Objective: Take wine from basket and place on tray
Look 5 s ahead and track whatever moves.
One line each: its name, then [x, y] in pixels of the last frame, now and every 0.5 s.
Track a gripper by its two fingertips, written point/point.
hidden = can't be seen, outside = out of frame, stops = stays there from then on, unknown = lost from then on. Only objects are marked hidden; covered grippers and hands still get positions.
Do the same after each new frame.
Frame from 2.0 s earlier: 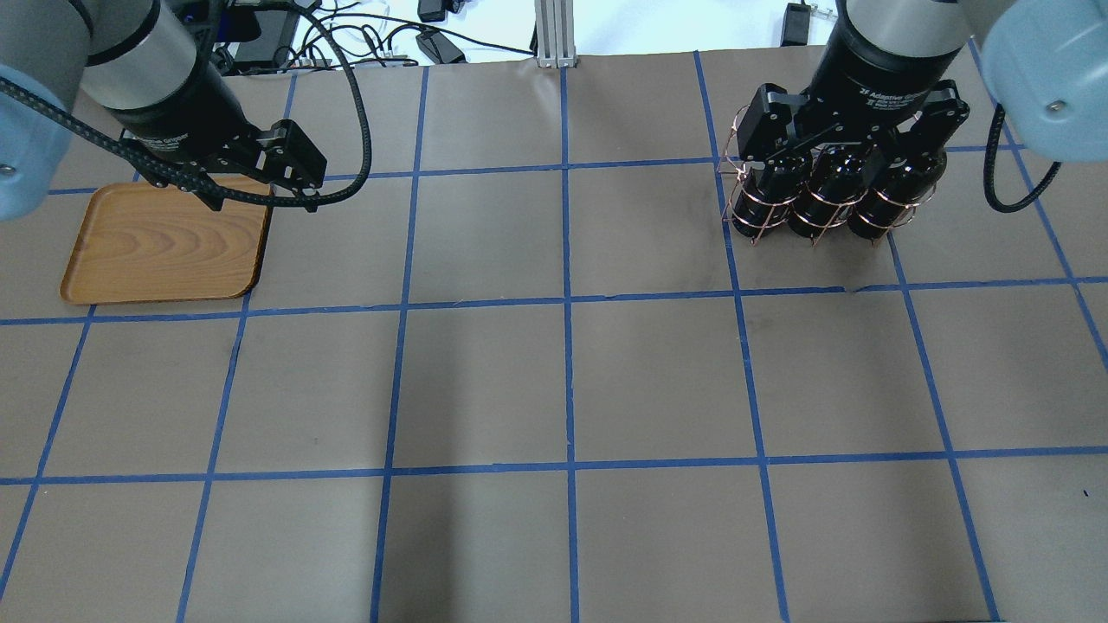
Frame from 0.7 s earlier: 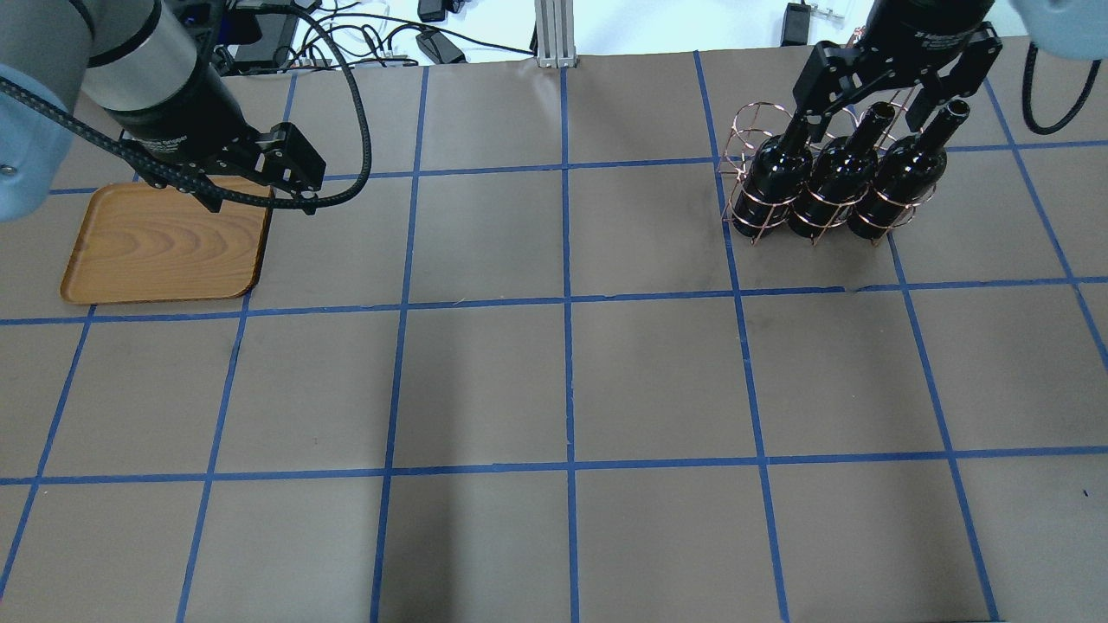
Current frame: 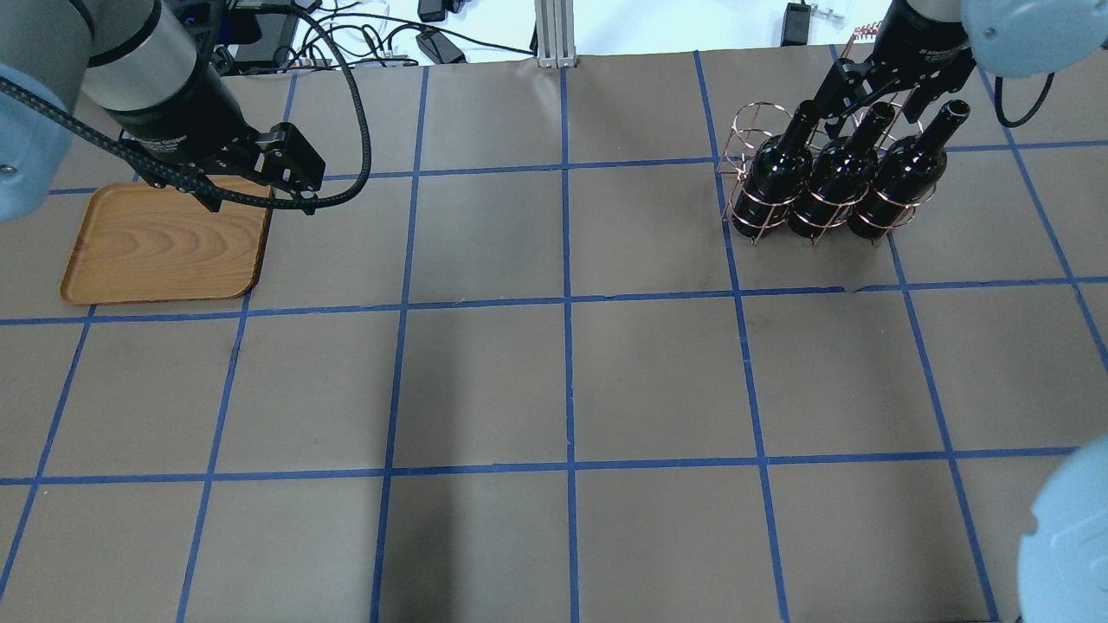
dark wine bottle: [838, 176] [838, 176] [838, 176] [851, 158] [886, 126] [832, 169] [716, 240] [625, 262] [552, 273] [521, 289] [516, 294]
robot's left gripper: [222, 204]/[310, 206] [222, 204]/[309, 206] [222, 205]/[309, 206] [221, 205]/[308, 206] [187, 193]/[275, 195] [143, 192]/[231, 189] [88, 195]/[174, 197] [57, 205]/[140, 207] stops
robot's right gripper: [834, 131]/[908, 117] [835, 137]/[903, 130] [851, 136]/[882, 134] [864, 113]/[891, 112] [915, 56]/[948, 55] [857, 106]/[893, 109] [717, 190]/[748, 197] [608, 218]/[635, 226] [539, 230]/[563, 239] [507, 247]/[530, 258] [502, 252]/[526, 262]

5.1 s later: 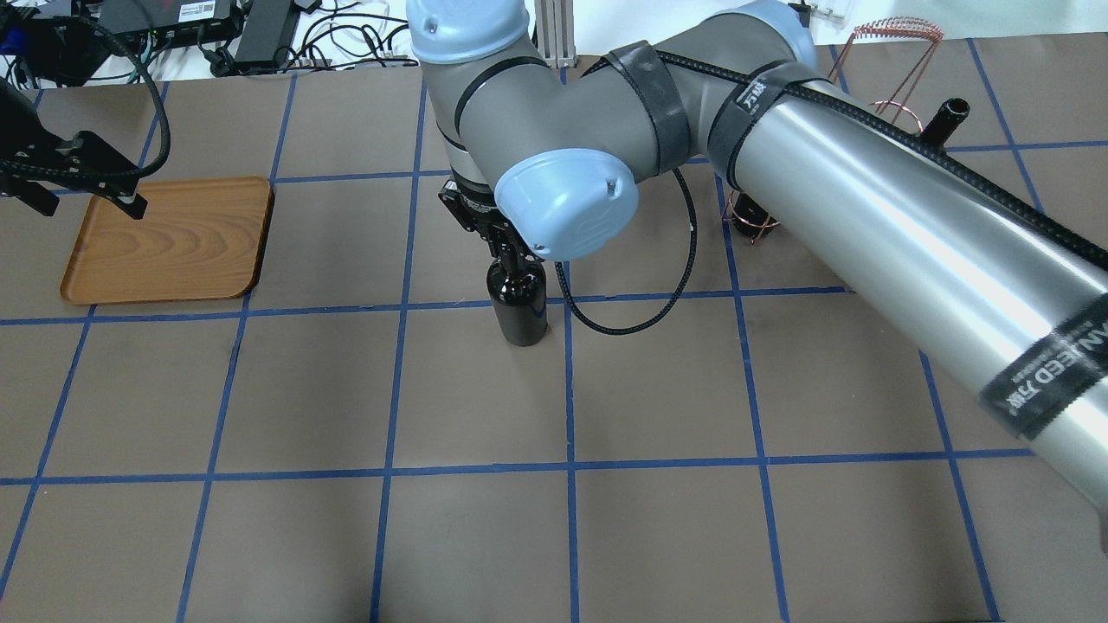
dark wine bottle: [516, 294] [515, 290] [514, 287] [514, 287] [514, 287] [514, 287] [514, 287] [514, 287] [501, 276] [468, 250] [434, 224]
robot's left gripper: [56, 208]/[139, 211] [58, 209]/[141, 212] [73, 205]/[155, 208] [163, 185]/[246, 194] [290, 191]/[375, 195] [412, 207]/[493, 206] [471, 231]/[549, 226] [477, 241]/[549, 242] [479, 246]/[537, 248] [491, 257]/[517, 258] [457, 219]/[484, 219]
robot's right gripper: [502, 252]/[526, 263] [491, 243]/[530, 260] [479, 219]/[547, 249] [571, 177]/[654, 197] [741, 153]/[837, 151] [785, 147]/[882, 142] stops

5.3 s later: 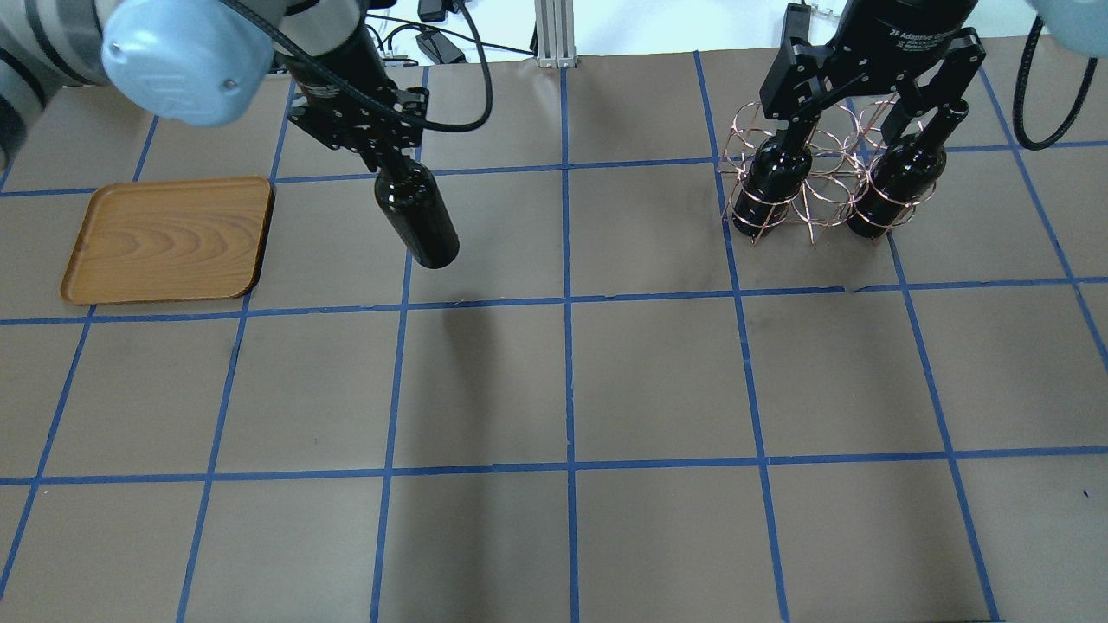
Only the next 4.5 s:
dark wine bottle: [412, 206] [276, 192] [172, 184] [136, 190] [127, 194] [134, 198] stops
robot's left gripper: [379, 167]/[406, 166] [199, 138]/[225, 137] [86, 135]/[111, 136] [51, 146]/[74, 147] [61, 151]/[84, 153] [68, 155]/[91, 157] [26, 150]/[87, 155] [2, 144]/[81, 149] [132, 148]/[222, 143] [221, 162]/[312, 158]
robot's right gripper: [784, 143]/[881, 139] [784, 143]/[881, 139] [783, 142]/[880, 139] [781, 135]/[878, 132] [784, 124]/[882, 120] [787, 124]/[885, 120] stops

